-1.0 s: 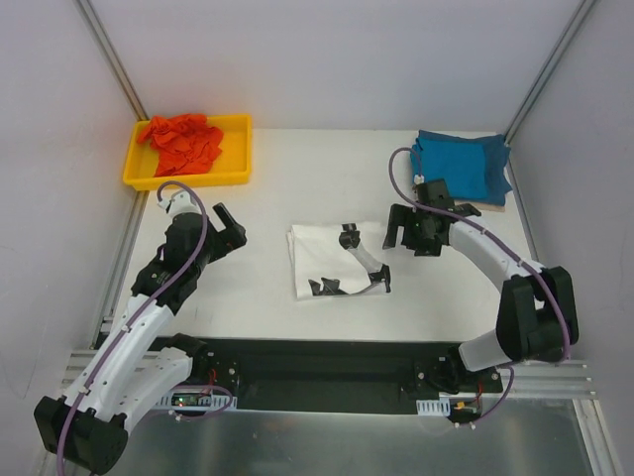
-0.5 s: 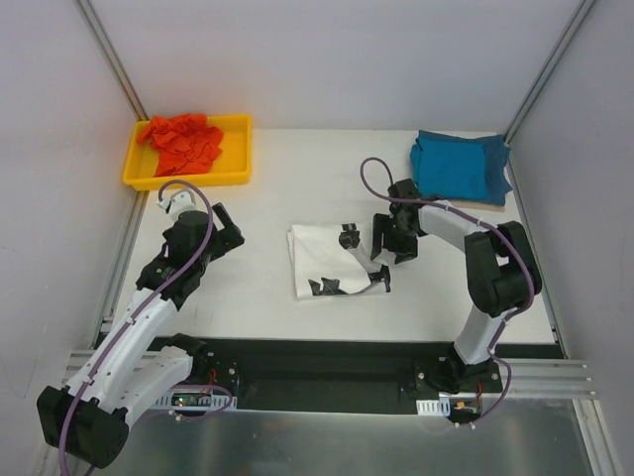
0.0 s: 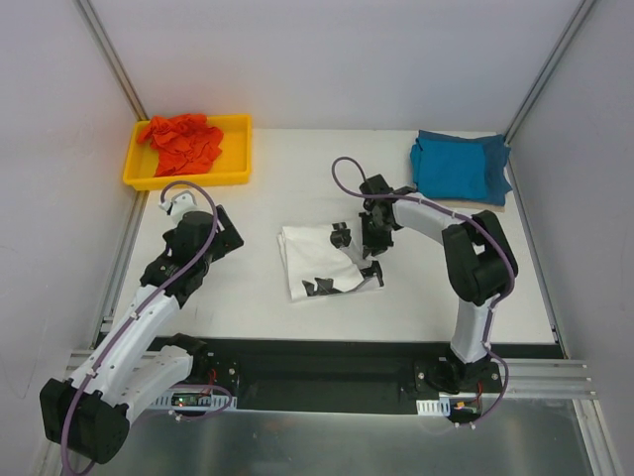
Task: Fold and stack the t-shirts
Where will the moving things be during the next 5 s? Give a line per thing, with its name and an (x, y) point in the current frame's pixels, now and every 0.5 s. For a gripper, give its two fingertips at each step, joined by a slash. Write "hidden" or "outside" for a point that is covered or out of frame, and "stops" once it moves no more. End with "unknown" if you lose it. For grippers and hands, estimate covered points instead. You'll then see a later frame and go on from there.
folded white t-shirt with black print: (331, 260) (339, 238) (382, 193) (415, 159) (429, 148) (439, 145) (449, 146) (458, 154) (463, 159) stops
robot's right gripper: (366, 256)/(369, 256) (377, 216)/(377, 216) (414, 167)/(414, 167) (431, 131)/(431, 131) (437, 120)/(438, 120) (450, 104)/(451, 103) (468, 119)/(468, 119) (477, 134)/(479, 133) (483, 149)/(500, 150) (475, 157)/(509, 161) (454, 184)/(488, 194)

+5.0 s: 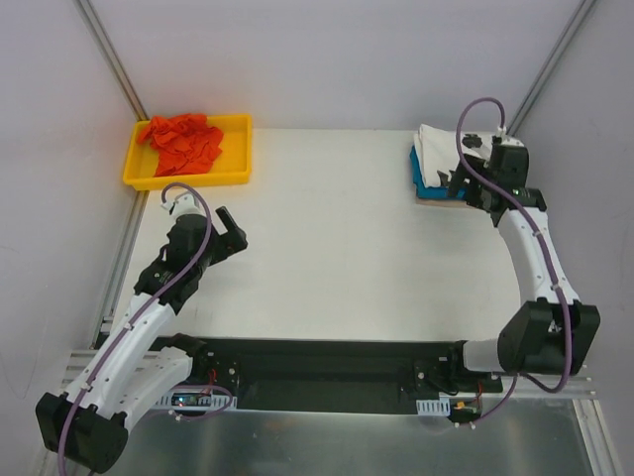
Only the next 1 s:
robot's right gripper: (451, 190)/(485, 201) (418, 240)/(449, 248) (409, 254)/(439, 261)

